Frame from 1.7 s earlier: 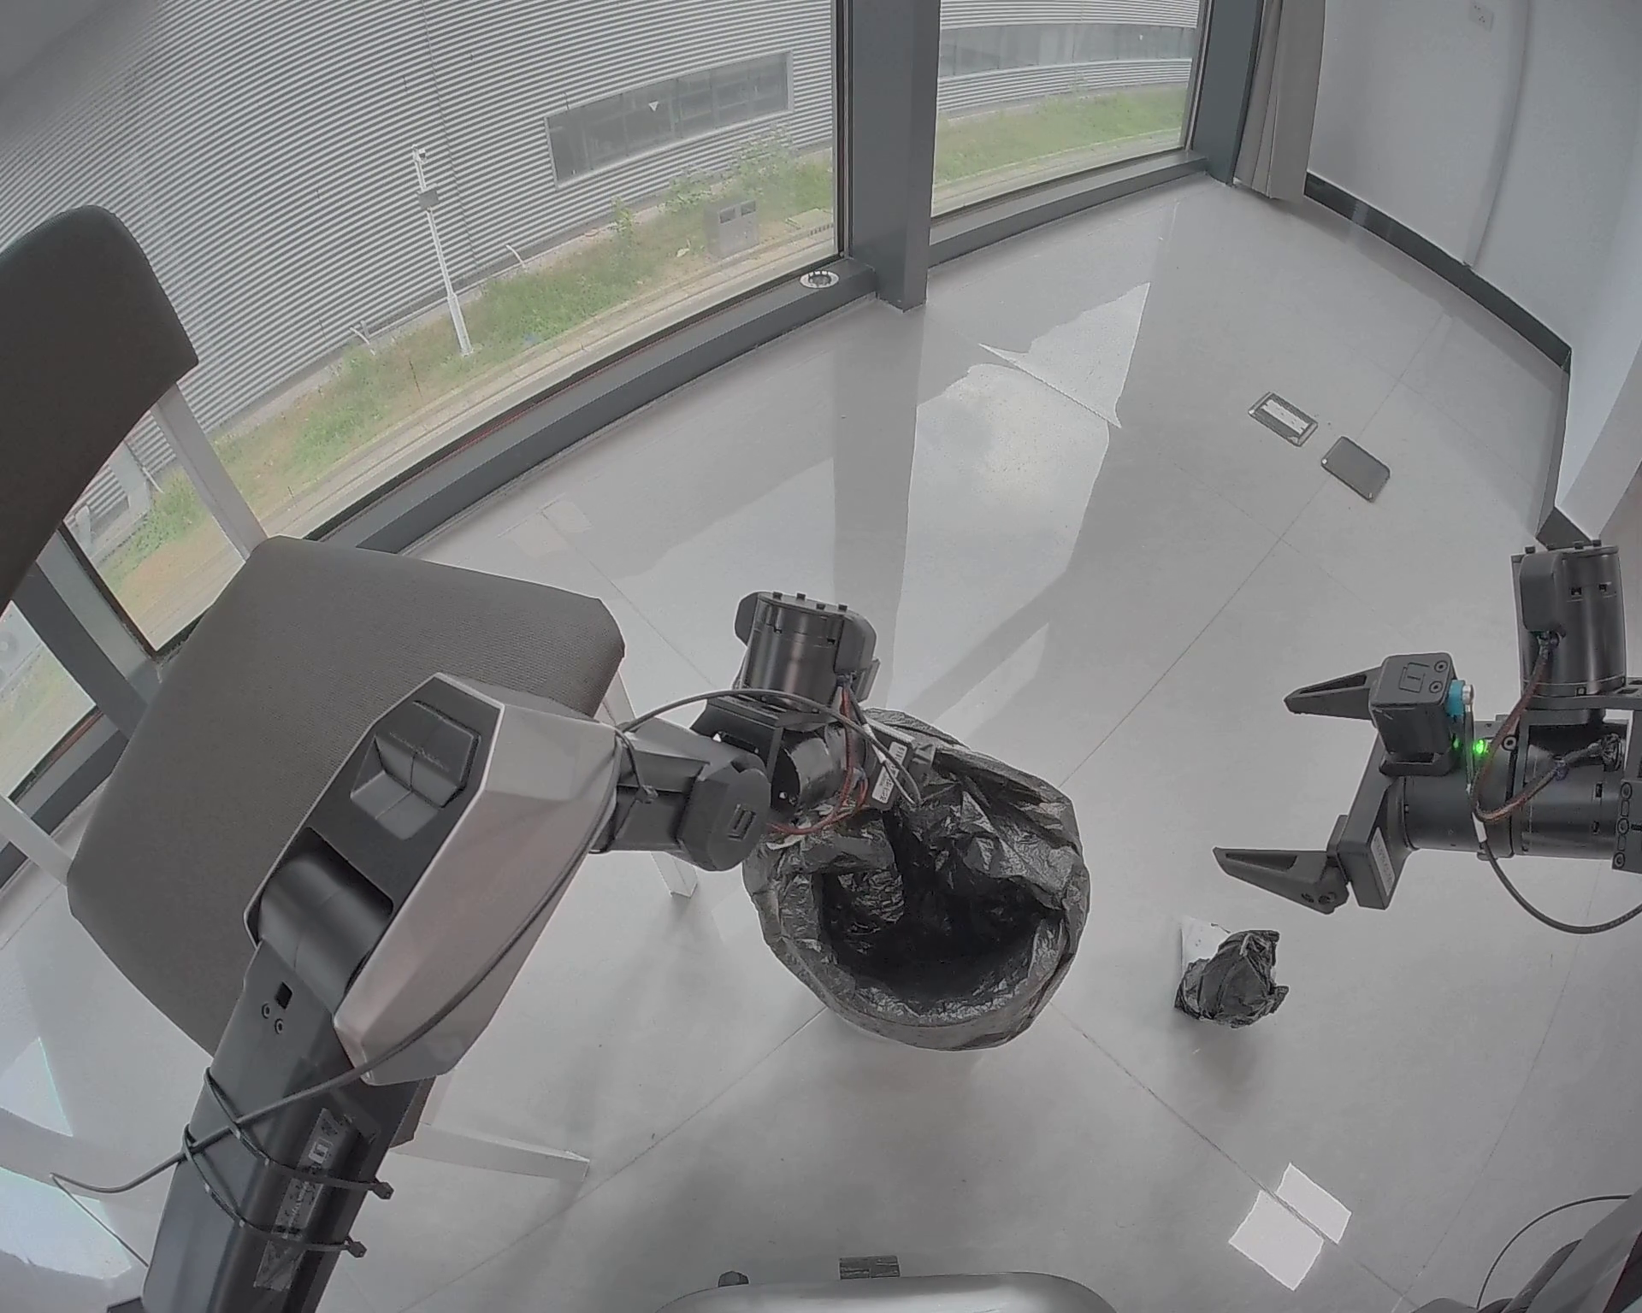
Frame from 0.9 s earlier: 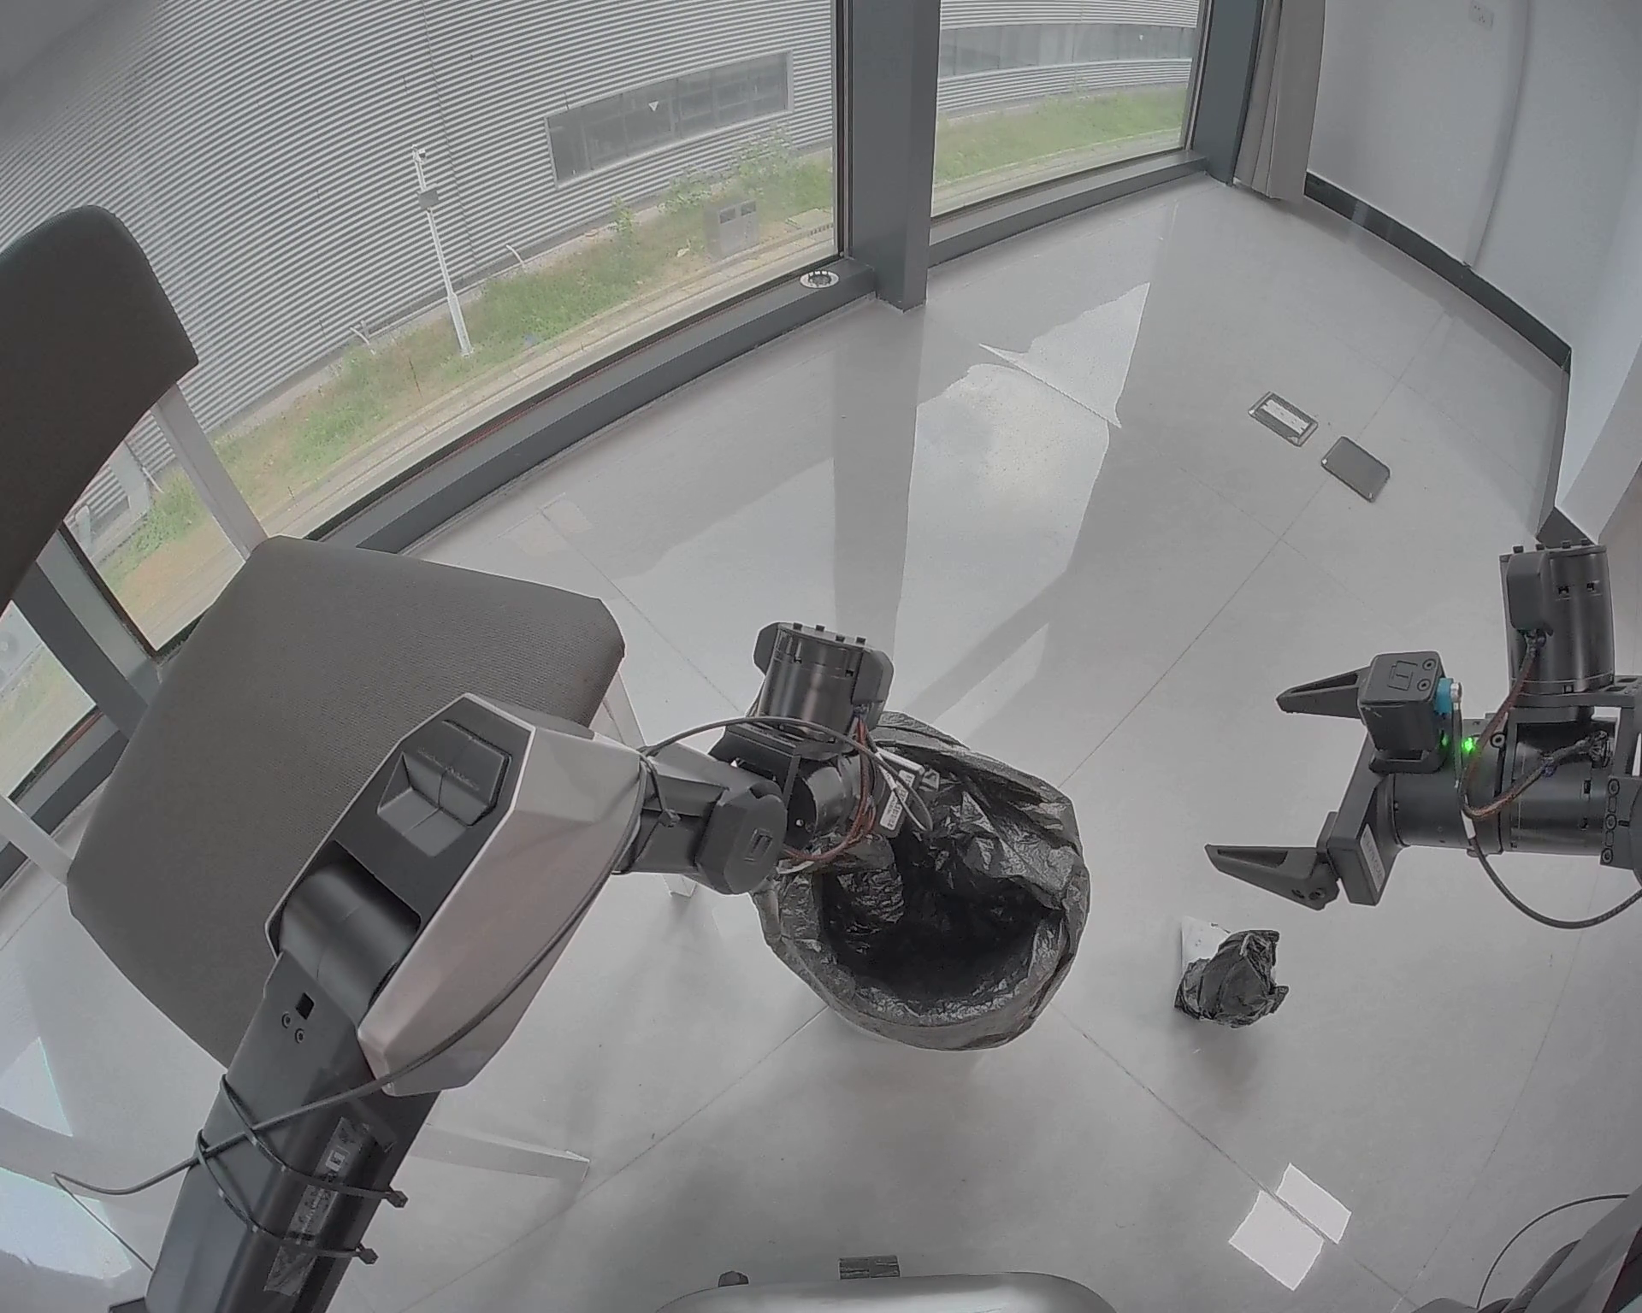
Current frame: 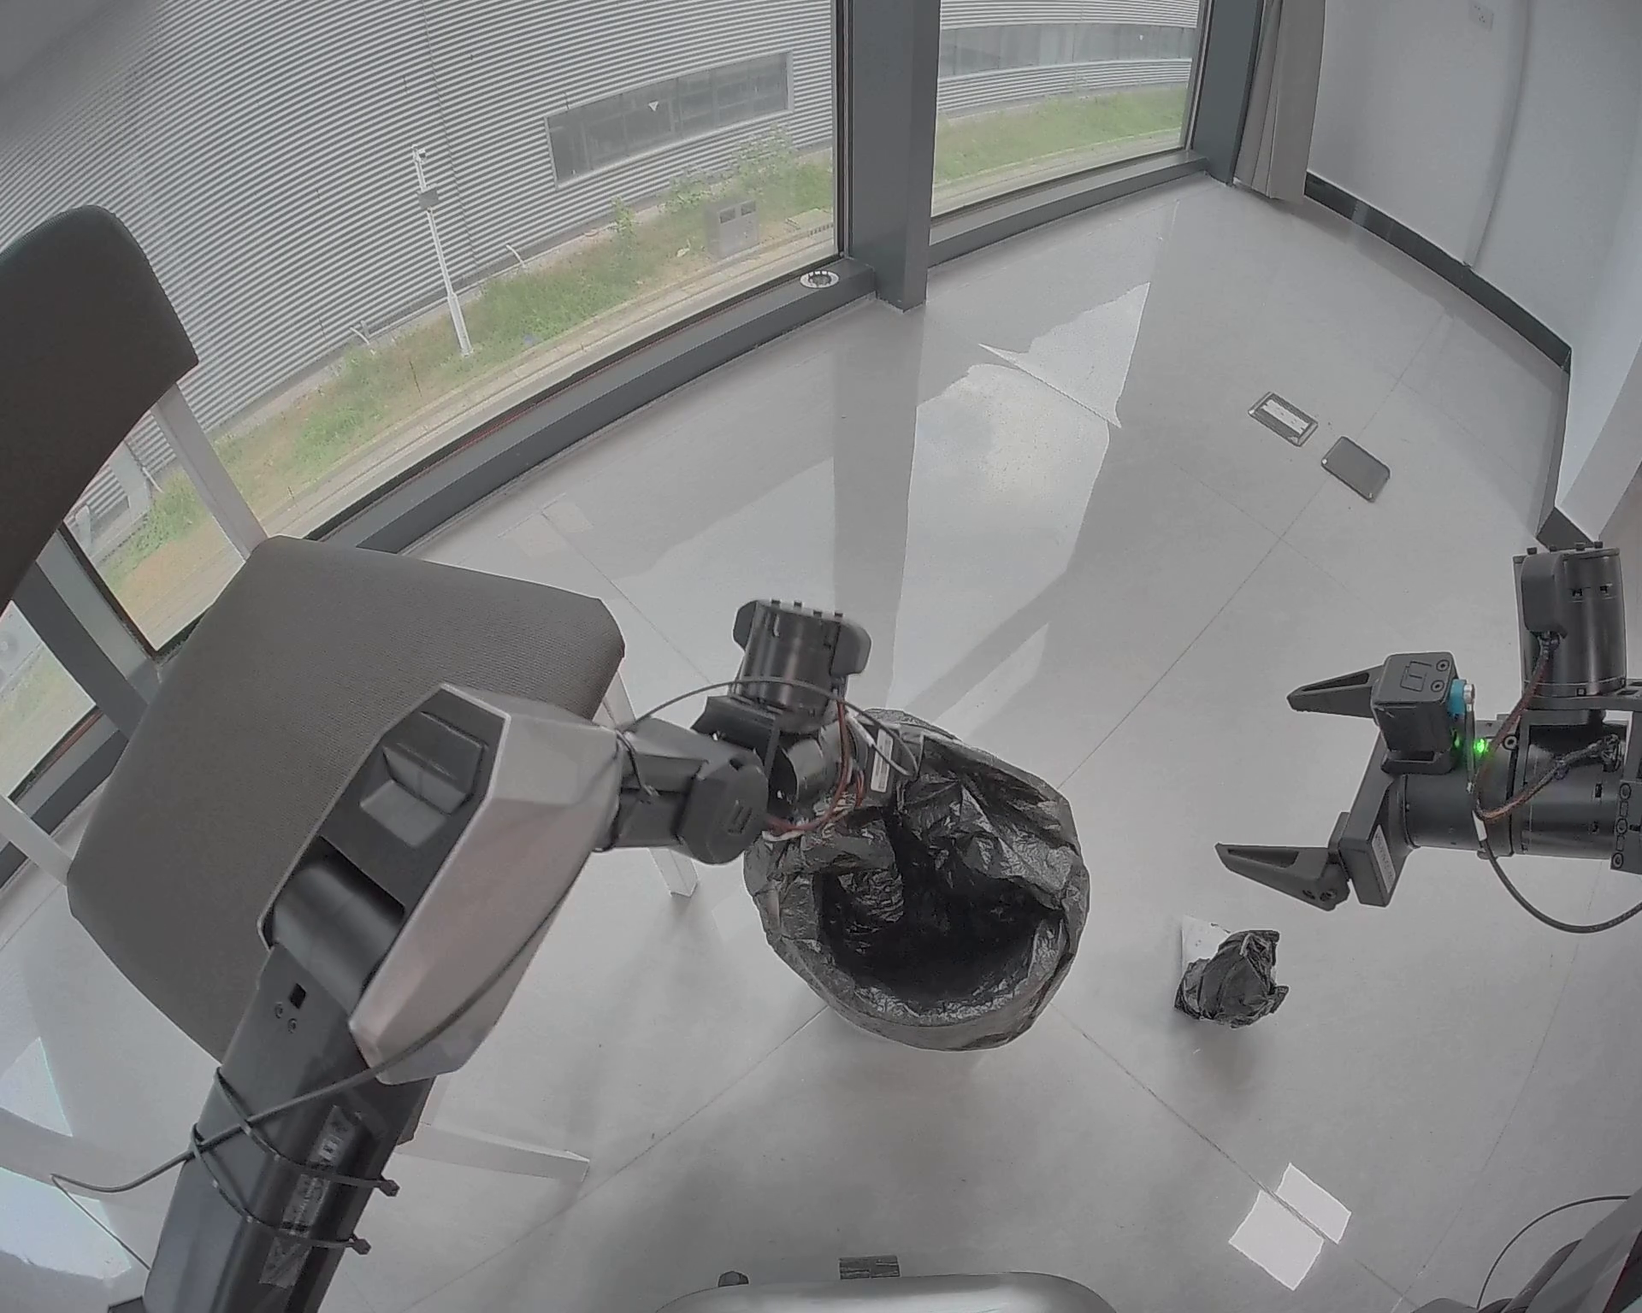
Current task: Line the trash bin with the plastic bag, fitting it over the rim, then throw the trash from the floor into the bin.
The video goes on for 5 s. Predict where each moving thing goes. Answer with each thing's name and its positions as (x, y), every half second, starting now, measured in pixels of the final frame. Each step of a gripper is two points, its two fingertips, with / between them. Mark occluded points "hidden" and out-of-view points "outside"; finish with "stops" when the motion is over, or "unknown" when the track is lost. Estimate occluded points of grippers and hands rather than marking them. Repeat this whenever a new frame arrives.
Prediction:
black plastic bin liner: (919, 882) (919, 882) (919, 882) (922, 927) (924, 953) (926, 960) (926, 964) (928, 961) (929, 948) (927, 955) (926, 965)
crumpled black and white trash: (1229, 975) (1229, 975) (1229, 975) (1234, 1010) (1237, 1032) stops
robot's left gripper: (805, 712)/(920, 736) (826, 486)/(972, 506) (711, 455)/(882, 490) (582, 378)/(759, 404) (514, 336)/(688, 350) (383, 366)/(544, 371) (365, 361)/(522, 364) (386, 359)/(542, 363) (389, 375)/(545, 381) (386, 374)/(541, 377) (377, 391)/(533, 396)
robot's right gripper: (1231, 832)/(1302, 695) (1239, 858)/(1309, 723) (1242, 871)/(1315, 751) (1243, 876)/(1319, 764) (1163, 808)/(1237, 709) (1013, 815)/(1083, 727) (970, 840)/(1037, 757) (986, 804)/(996, 793) (978, 743)/(982, 739) (968, 759)/(1007, 716) (964, 796)/(1033, 721)

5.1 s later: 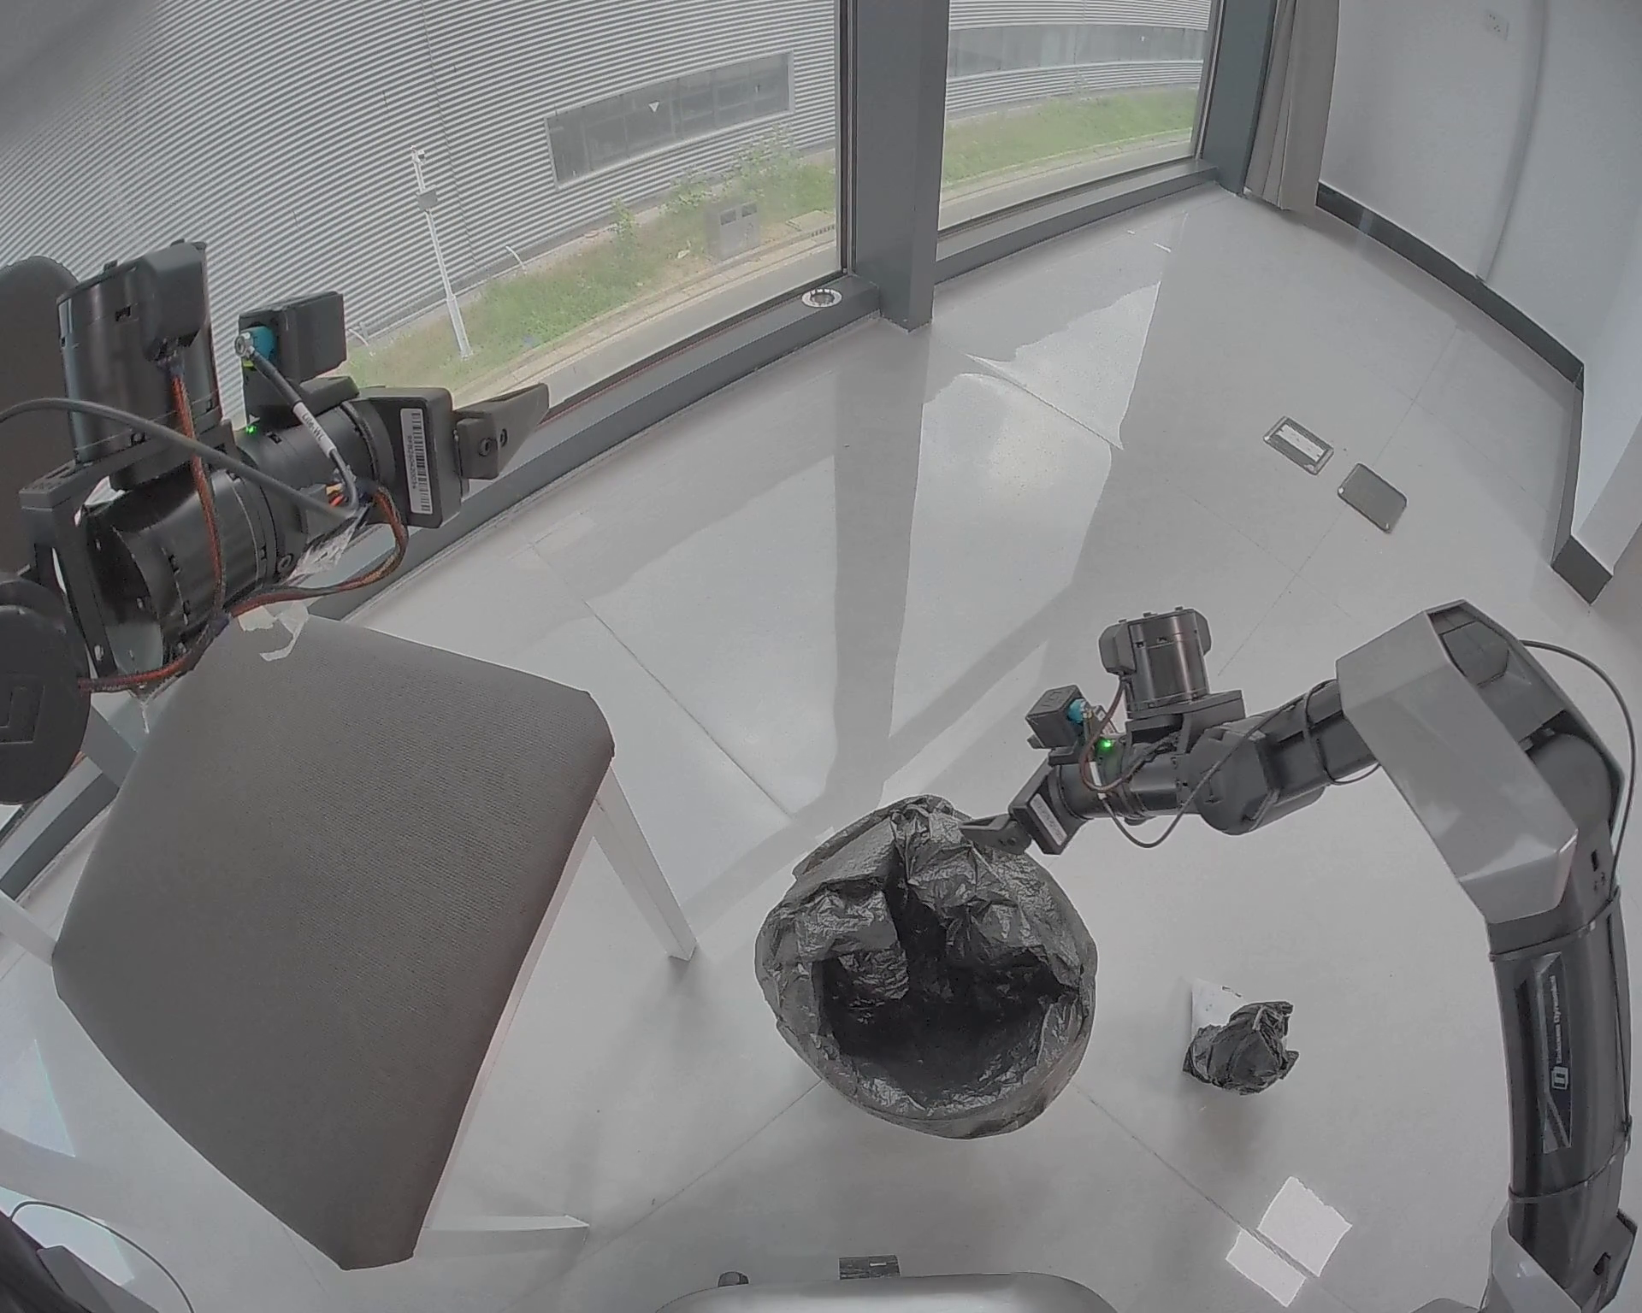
black plastic bin liner: (926, 967) (926, 967) (926, 967) (924, 931) (915, 857) (913, 841) stops
crumpled black and white trash: (1239, 1041) (1239, 1041) (1239, 1041) (1234, 1008) (1223, 945) (1221, 931) (1221, 931) (1221, 931) (1221, 931) (1223, 931) (1238, 912)
robot's left gripper: (376, 394)/(532, 400) (475, 410)/(640, 430) (677, 530)/(859, 565) (714, 592)/(903, 627) (691, 560)/(884, 588) (668, 531)/(863, 552) (592, 501)/(780, 509) (549, 518)/(731, 525) stops
robot's right gripper: (977, 809)/(1046, 733) (1170, 881)/(1238, 801) (1287, 967)/(1357, 894) (1291, 970)/(1361, 898) (1292, 960)/(1363, 890) (1292, 915)/(1362, 862) (1239, 908)/(1308, 865) (1232, 913)/(1301, 871) (1243, 908)/(1291, 878) (1268, 895)/(1271, 893) (1289, 870)/(1293, 868)

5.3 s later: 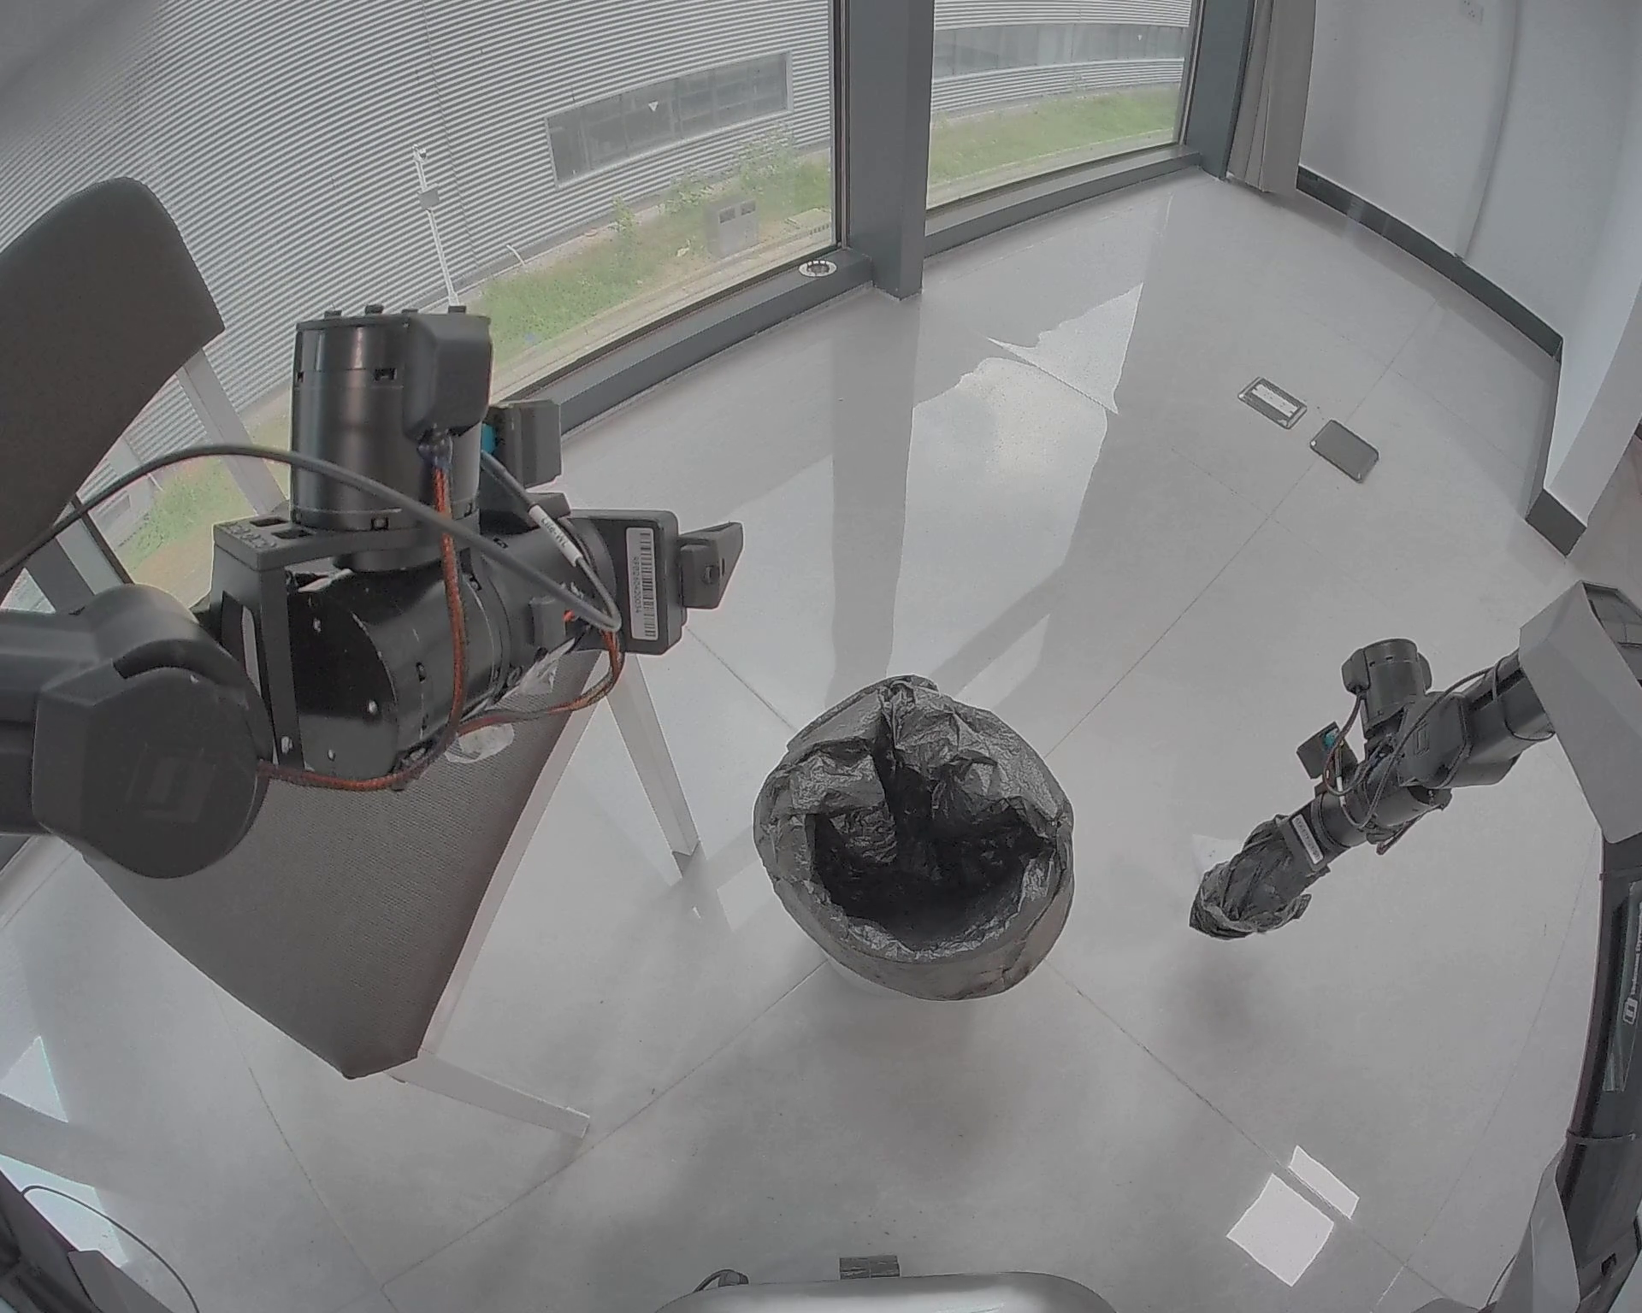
crumpled black and white trash: (1249, 885) (1237, 756) (1125, 680) (983, 698) (938, 839) (934, 872) stops
robot's left gripper: (545, 531)/(726, 542) (548, 579)/(727, 600) (546, 603)/(724, 628) (528, 621)/(705, 648) (515, 607)/(692, 632) (488, 603)/(662, 623) (236, 488)/(385, 495) outside/(4, 581) outside stops
robot's right gripper: (1305, 836)/(1309, 834) (1309, 704)/(1312, 701) (1196, 597)/(1199, 593) (1042, 602)/(1046, 596) (992, 725)/(1014, 690) (952, 757)/(1027, 647) (1202, 584)/(1300, 500) (1636, 619)/outside outside outside (1562, 1085)/outside

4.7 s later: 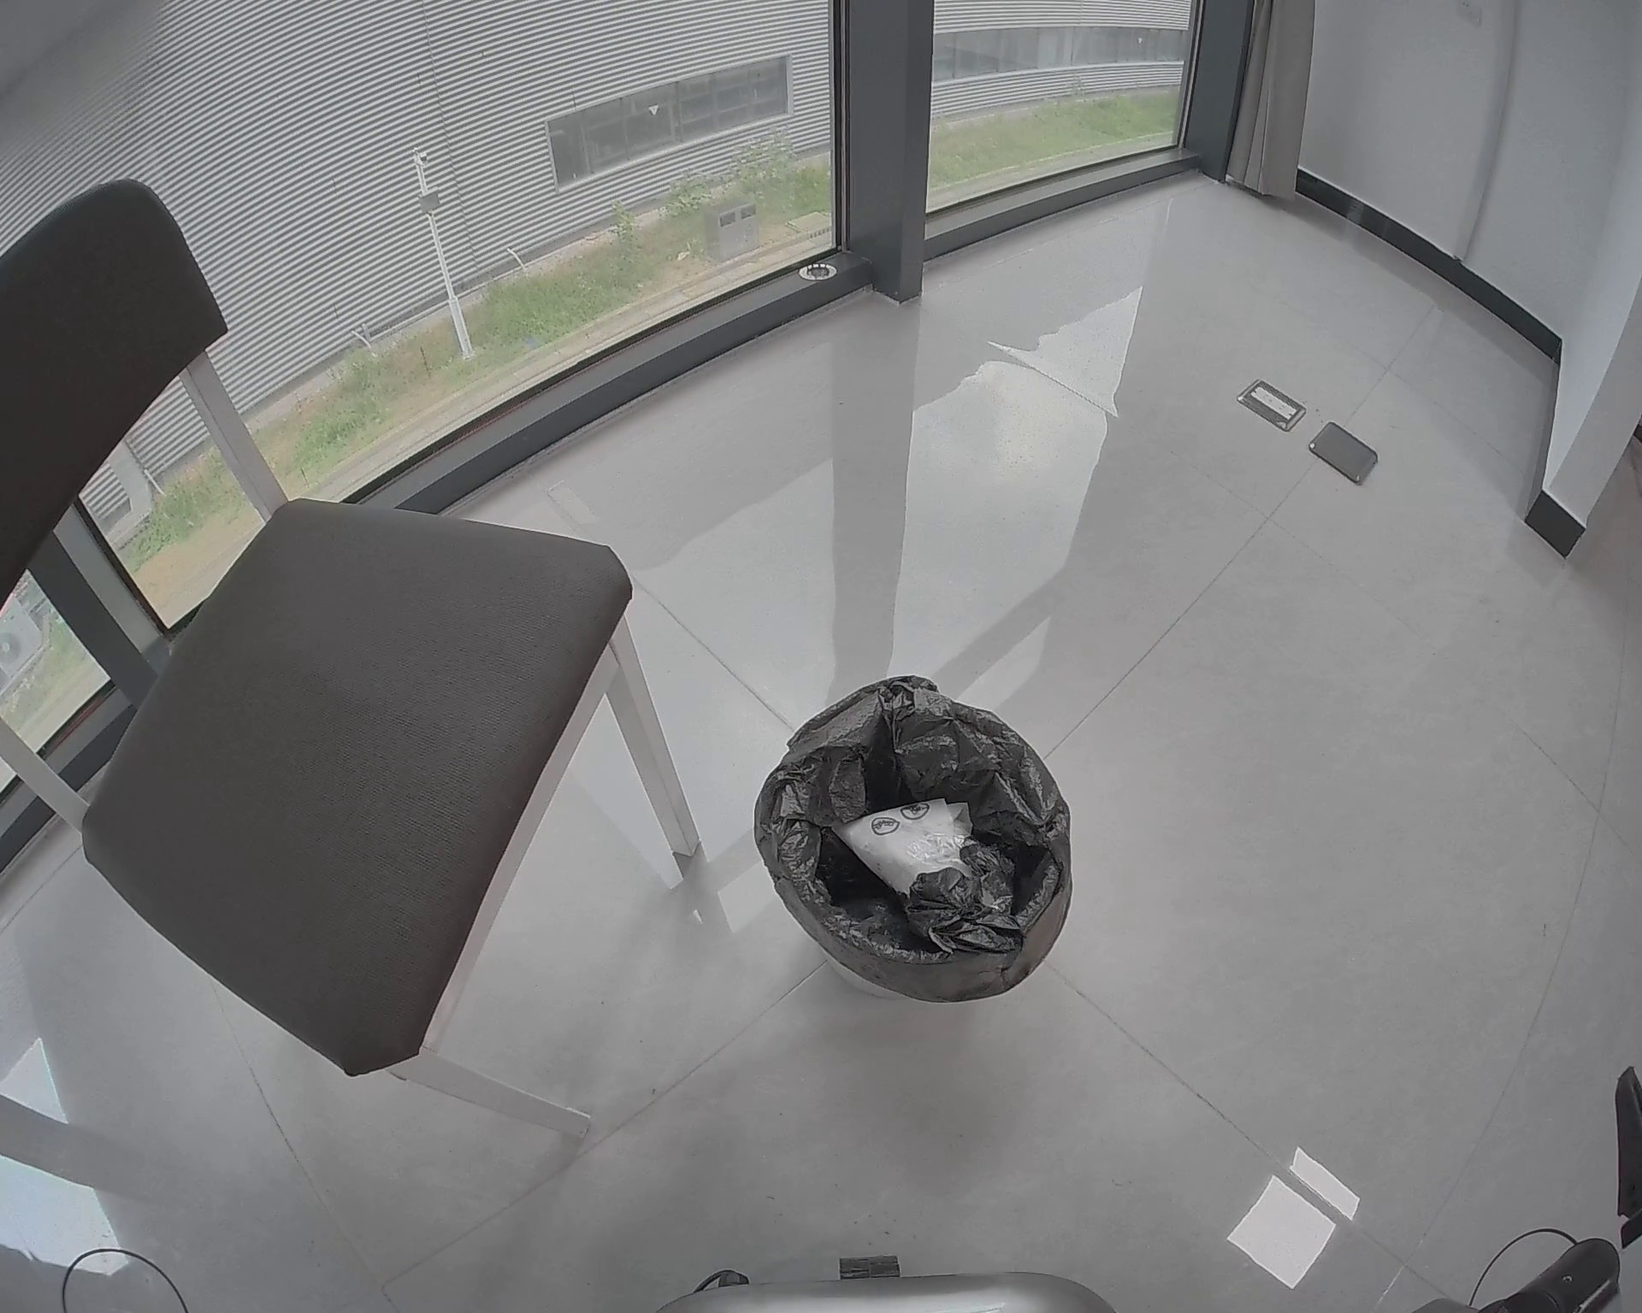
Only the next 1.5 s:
black plastic bin liner: (913, 841) (911, 858) (909, 874) (908, 877)
robot's left gripper: outside outside outside outside/(56, 1167)
robot's right gripper: (1634, 1060)/outside (1547, 1096)/outside (1552, 1090)/(1639, 1034) (1553, 1089)/(1639, 1035)

